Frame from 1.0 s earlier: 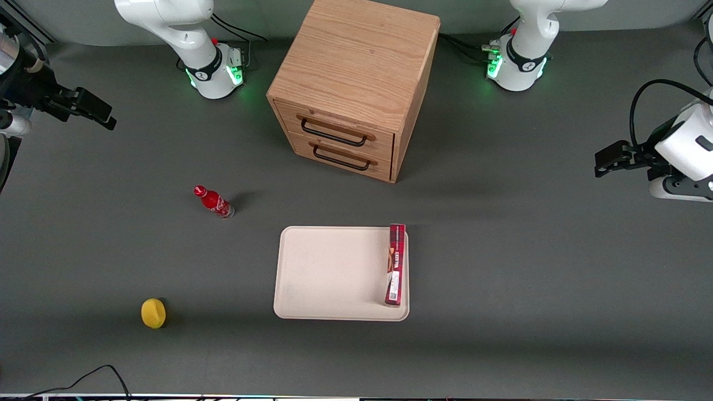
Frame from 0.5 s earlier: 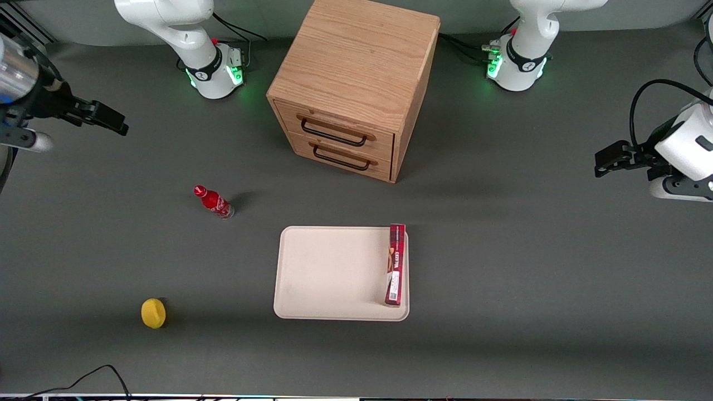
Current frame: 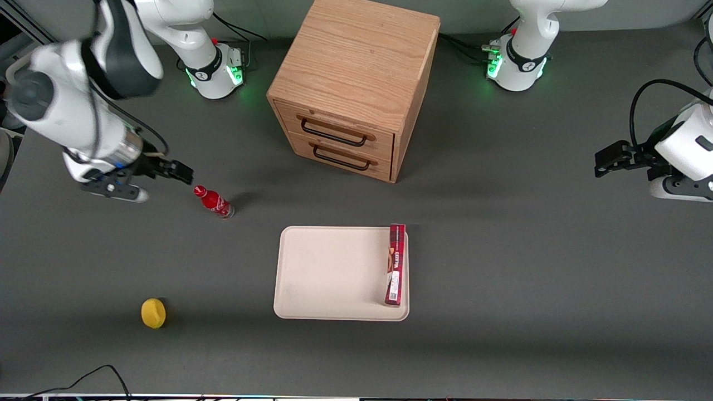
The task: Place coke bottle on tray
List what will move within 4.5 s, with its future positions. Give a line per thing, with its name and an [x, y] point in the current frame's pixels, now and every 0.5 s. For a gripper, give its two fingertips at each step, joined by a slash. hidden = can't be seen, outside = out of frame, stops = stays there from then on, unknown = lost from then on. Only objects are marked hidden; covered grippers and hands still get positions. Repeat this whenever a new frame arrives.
red coke bottle: [216, 203] [216, 203] [203, 194] [192, 186] [195, 192] [262, 260] [287, 286] stops
left gripper: [191, 184]/[193, 176] [213, 200]/[219, 194] [197, 191]/[202, 183] [181, 183]/[186, 174] [177, 191]/[183, 181] [250, 271]/[256, 259] [273, 289]/[278, 279] [219, 238]/[224, 229] [166, 187]/[170, 178] [118, 141]/[123, 134]

